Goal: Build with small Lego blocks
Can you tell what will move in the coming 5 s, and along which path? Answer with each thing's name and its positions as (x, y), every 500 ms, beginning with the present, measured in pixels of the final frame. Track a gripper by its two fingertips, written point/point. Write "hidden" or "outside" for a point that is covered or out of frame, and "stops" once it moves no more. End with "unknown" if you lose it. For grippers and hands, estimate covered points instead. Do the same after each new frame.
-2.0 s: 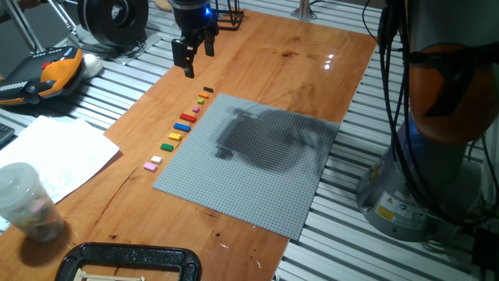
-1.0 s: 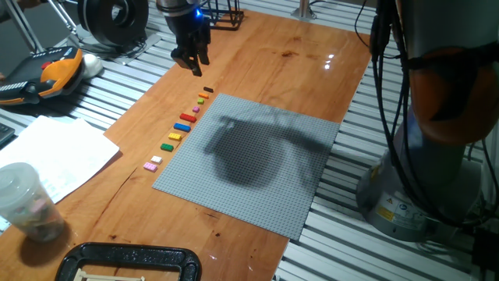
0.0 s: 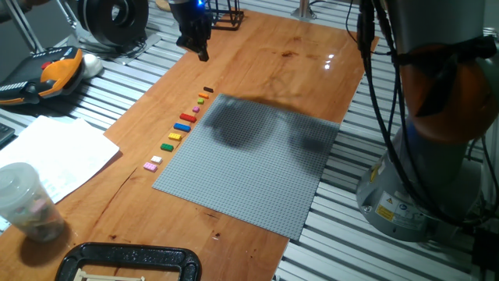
gripper: (206, 58)/(206, 58) (210, 57)/(210, 57) (211, 55)/(211, 55) (211, 55)/(211, 55) (211, 55)/(211, 55) (211, 55)/(211, 55) (210, 52)/(211, 52) (207, 55)/(209, 53) (207, 62)/(209, 61) (208, 68)/(209, 66) (207, 74)/(210, 70)

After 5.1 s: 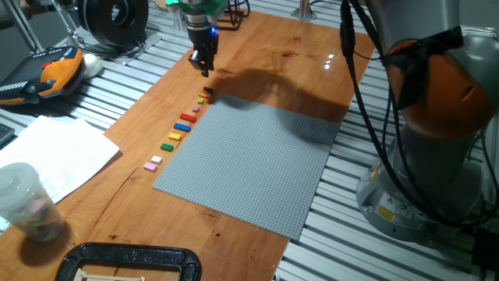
gripper: (206, 75)/(211, 69) (208, 73)/(210, 71) (206, 76)/(210, 71) (205, 82)/(210, 76) (207, 88)/(211, 82) (207, 91)/(212, 85) (209, 90)/(210, 88) (209, 88)/(210, 87) (210, 87)/(212, 85) (215, 92)/(216, 91) (217, 95)/(218, 93)

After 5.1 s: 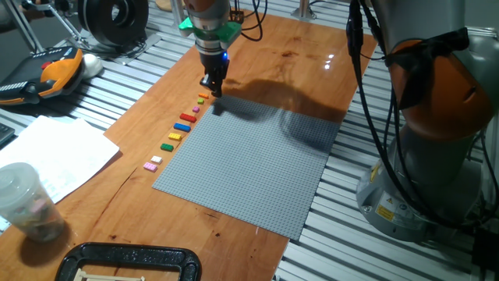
dark brown Lego brick: (217, 94) (218, 96) (221, 98) (223, 99) (225, 101) stops
gripper: (217, 95)/(218, 93) (217, 95)/(219, 93) (222, 99)/(223, 97) (224, 100)/(225, 99) (225, 100)/(226, 99) (226, 100)/(227, 99) (225, 102)/(226, 100) (225, 103)/(226, 101) (224, 105)/(227, 102) (223, 103)/(228, 97) (222, 103)/(227, 97)

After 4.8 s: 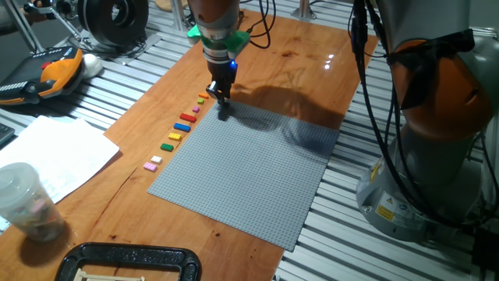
gripper: (222, 103)/(227, 97) (224, 100)/(225, 100) (224, 100)/(224, 100) (224, 101)/(224, 101) (224, 100)/(224, 100) (220, 96)/(220, 96) (213, 94)/(214, 92) (207, 93)/(209, 91) stops

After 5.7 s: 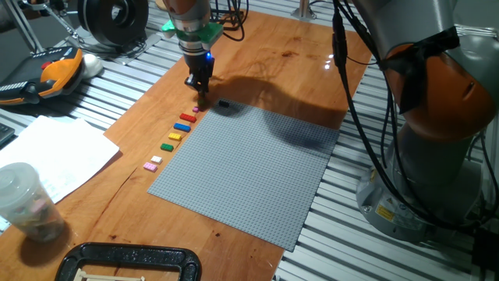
orange Lego brick: (203, 95) (203, 95) (203, 95) (203, 95) (203, 94) (204, 93) (208, 97) (213, 103) (216, 107) stops
gripper: (202, 95)/(206, 91) (203, 94)/(205, 91) (202, 96)/(206, 91) (203, 97)/(205, 95) (204, 96)/(205, 94) (205, 91)/(206, 90) (209, 96)/(210, 94) (213, 102)/(214, 100) (216, 105)/(217, 104) stops

